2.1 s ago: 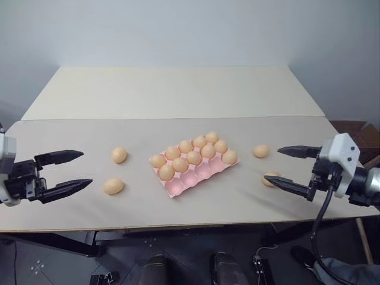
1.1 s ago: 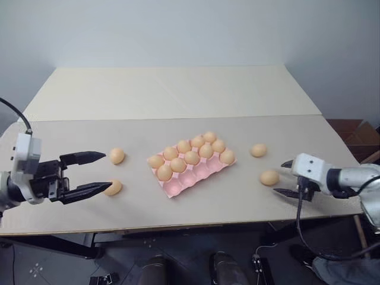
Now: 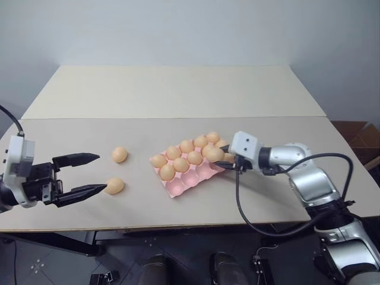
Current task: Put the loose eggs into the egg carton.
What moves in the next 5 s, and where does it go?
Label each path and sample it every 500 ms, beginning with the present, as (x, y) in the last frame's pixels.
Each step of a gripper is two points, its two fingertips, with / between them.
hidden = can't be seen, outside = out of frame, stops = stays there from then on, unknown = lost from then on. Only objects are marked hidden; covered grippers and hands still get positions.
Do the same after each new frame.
brown egg: (215, 155) (216, 160) (217, 164) (217, 164) (217, 164) (217, 164) hidden (217, 164) stops
brown egg: hidden hidden (259, 150) (256, 147) (252, 143) (235, 145) (202, 169) stops
brown egg: (113, 186) (113, 186) (113, 186) (113, 186) (113, 186) (113, 186) (113, 186) (113, 186) (114, 186) (116, 185) (129, 180)
left gripper: (100, 156)/(107, 185) (97, 161)/(105, 189) (96, 167)/(103, 194) (96, 164)/(104, 192) (97, 161)/(105, 189) (96, 158)/(105, 187) (95, 156)/(103, 184) (91, 160)/(100, 188) (105, 168)/(113, 193) (117, 175)/(125, 195) (140, 173)/(143, 185)
right gripper: (218, 148)/(213, 163) (254, 159)/(244, 178) (291, 169)/(276, 191) (274, 155)/(261, 173) (257, 141)/(247, 155) (231, 138)/(222, 150) (206, 158)/(197, 175) (260, 156)/(248, 180) (265, 155)/(254, 180) (269, 155)/(259, 180) (268, 155)/(258, 181)

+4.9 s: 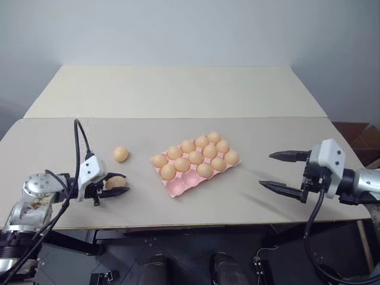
brown egg: (116, 184) (183, 163) (190, 171) (191, 178) stops
brown egg: (119, 155) hidden (119, 155) hidden (120, 155) (121, 153) (121, 154) (120, 154) (141, 138) (172, 171) (174, 180)
left gripper: (126, 176)/(130, 188) (195, 157)/(197, 170) (195, 160)/(197, 175) (156, 147)/(162, 170) (93, 167)/(104, 186) (116, 145)/(132, 154) (122, 146)/(139, 152) (121, 149)/(135, 154) (154, 133)/(161, 140) (189, 167)/(190, 180) (162, 165)/(165, 182)
right gripper: (268, 156)/(259, 182) (268, 153)/(255, 179) (267, 154)/(254, 180) (268, 151)/(255, 176) (262, 150)/(249, 174) (262, 147)/(248, 171) (263, 146)/(249, 172) (265, 143)/(249, 168) (266, 141)/(249, 166) (270, 145)/(252, 169) (268, 145)/(251, 170)

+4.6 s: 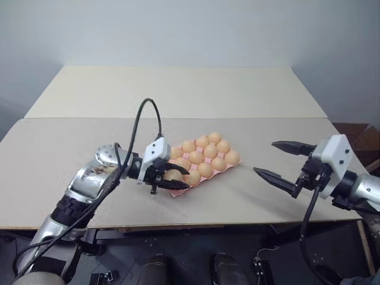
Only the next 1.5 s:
brown egg: (173, 177) (174, 180) (175, 184) (175, 186)
left gripper: (190, 173)/(190, 186) (155, 163)/(159, 181) (121, 152)/(127, 175) (85, 154)/(95, 180)
right gripper: (271, 144)/(253, 169) (267, 145)/(250, 170) (262, 146)/(247, 172) (259, 150)/(246, 176)

